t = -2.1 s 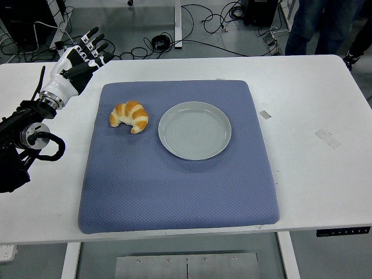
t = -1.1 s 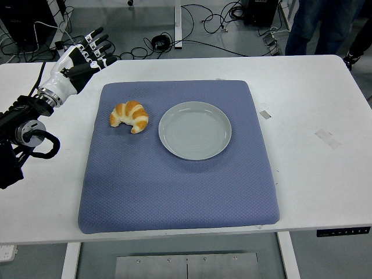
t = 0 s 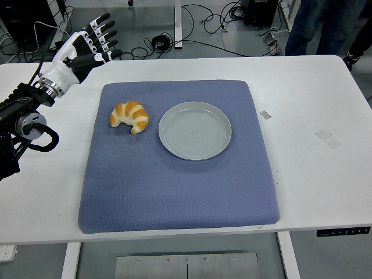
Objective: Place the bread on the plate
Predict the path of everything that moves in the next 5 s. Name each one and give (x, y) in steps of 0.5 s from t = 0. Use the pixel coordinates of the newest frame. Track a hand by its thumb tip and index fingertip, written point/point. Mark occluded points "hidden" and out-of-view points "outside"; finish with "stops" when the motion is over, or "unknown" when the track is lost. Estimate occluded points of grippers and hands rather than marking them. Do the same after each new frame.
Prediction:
croissant bread: (130, 116) (130, 116) (130, 116) (130, 116) (130, 116) (130, 116) (130, 116) (130, 116) (130, 116) (131, 116) (145, 108)
white and black robot hand: (122, 52)/(109, 15) (127, 60)/(119, 22) (126, 80)/(124, 45) (141, 85)/(146, 44) (136, 106)/(151, 64) (128, 109)/(146, 68) (125, 116)/(144, 78) (117, 124)/(136, 87) (123, 126)/(141, 92) (129, 124)/(144, 104) (143, 113)/(157, 96)

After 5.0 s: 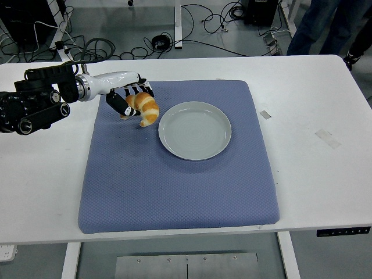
croissant bread: (141, 108) (181, 105) (192, 118) (190, 124) stops
white and black robot hand: (140, 113)/(153, 96) (178, 110)/(195, 94) (190, 123)/(207, 107) (189, 128)/(205, 112) (187, 128)/(203, 113) (190, 132)/(210, 107) (189, 119)/(214, 83) (188, 66)/(204, 21) (184, 25)/(178, 0) (167, 6)/(151, 0) (147, 5)/(126, 0)

